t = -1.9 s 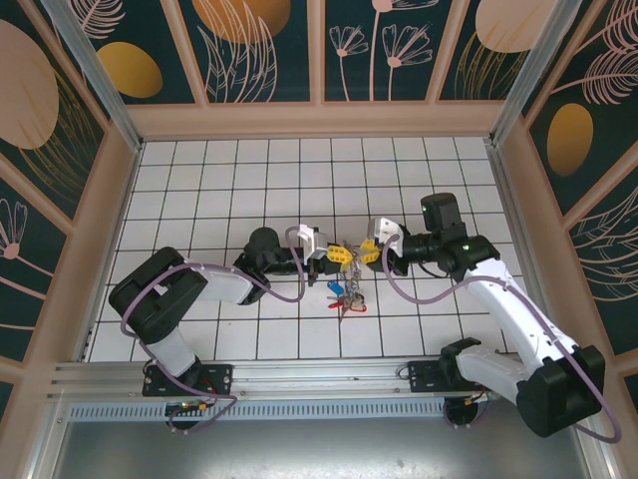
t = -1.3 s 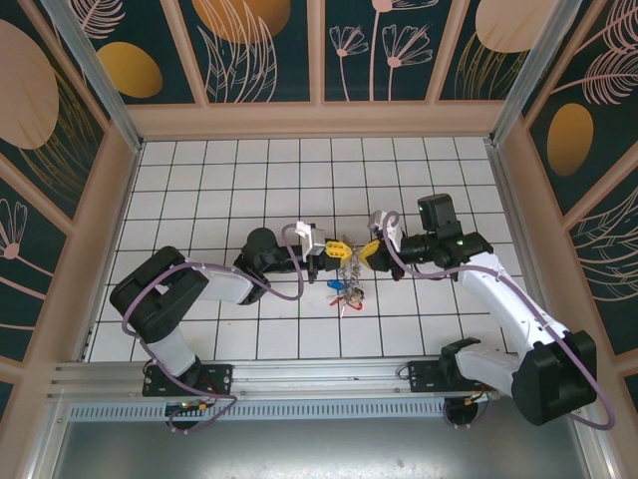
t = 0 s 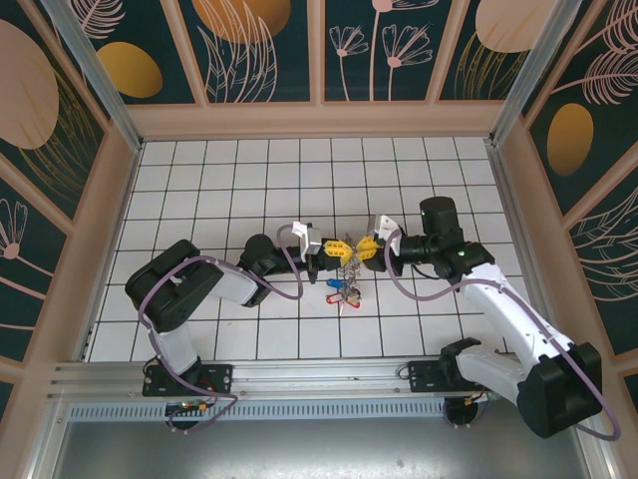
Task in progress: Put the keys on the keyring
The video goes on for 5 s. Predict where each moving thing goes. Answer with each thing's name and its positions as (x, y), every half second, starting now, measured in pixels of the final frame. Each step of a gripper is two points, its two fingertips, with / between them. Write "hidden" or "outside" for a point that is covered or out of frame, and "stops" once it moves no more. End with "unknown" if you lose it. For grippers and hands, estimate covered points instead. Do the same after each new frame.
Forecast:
robot's right gripper: (356, 256)/(357, 249) (354, 254)/(355, 249) (354, 253)/(354, 253) (358, 253)/(358, 253) (355, 254)/(355, 254) (360, 254)/(362, 244) (356, 262)/(358, 253) (356, 258)/(356, 258) (358, 259)/(360, 251) (363, 271)/(366, 262) (351, 279)/(353, 262)

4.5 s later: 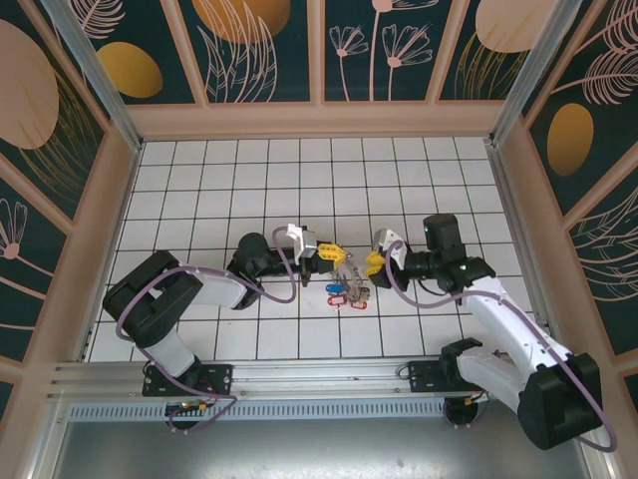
robot's right gripper: (363, 272)/(366, 262) (350, 279)/(352, 263) (356, 274)/(359, 257) (357, 269)/(359, 256) (347, 278)/(349, 262) (358, 272)/(362, 253) (357, 265)/(360, 253) (344, 273)/(347, 255) (343, 277)/(348, 259) (344, 259)/(346, 254) (351, 259)/(351, 259)

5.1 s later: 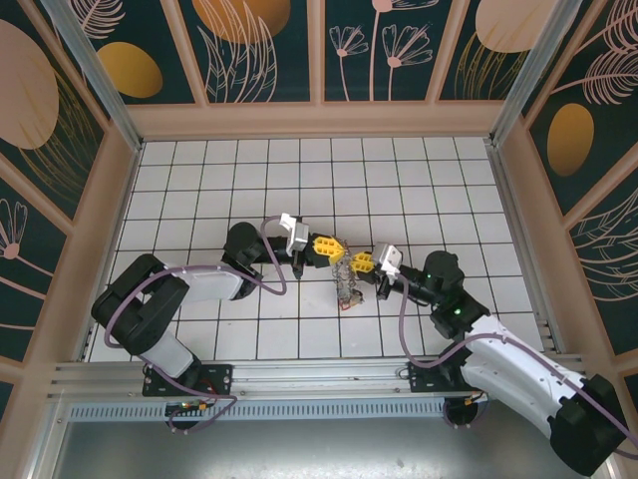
large metal keyring with tagged keys: (345, 273) (343, 273) (343, 272) (343, 257) (329, 227) (300, 213) (235, 247) (268, 242) (299, 243) (323, 246) (327, 247)
robot's left gripper: (343, 250)/(343, 251) (341, 249)/(341, 250) (341, 250)/(341, 251) (342, 242)/(342, 243) (299, 209)/(314, 236) (211, 209)/(240, 202) (162, 222)/(183, 198) (169, 229)/(190, 206) (167, 231)/(190, 209) (164, 236)/(197, 223) (158, 230)/(194, 222)
robot's right gripper: (351, 260)/(351, 260) (356, 253)/(356, 253) (359, 251)/(359, 250) (354, 236)/(354, 236) (349, 189)/(349, 189) (313, 180)/(313, 180) (243, 229)/(243, 229) (286, 227)/(286, 227) (352, 246)/(352, 246) (370, 260)/(370, 258) (385, 236)/(411, 210)

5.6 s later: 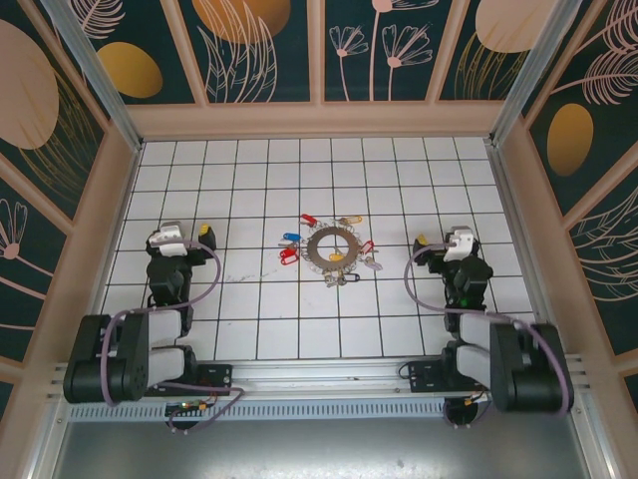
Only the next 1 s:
robot's right gripper: (423, 234)/(458, 233) (426, 215)/(460, 217) (427, 216)/(461, 219)

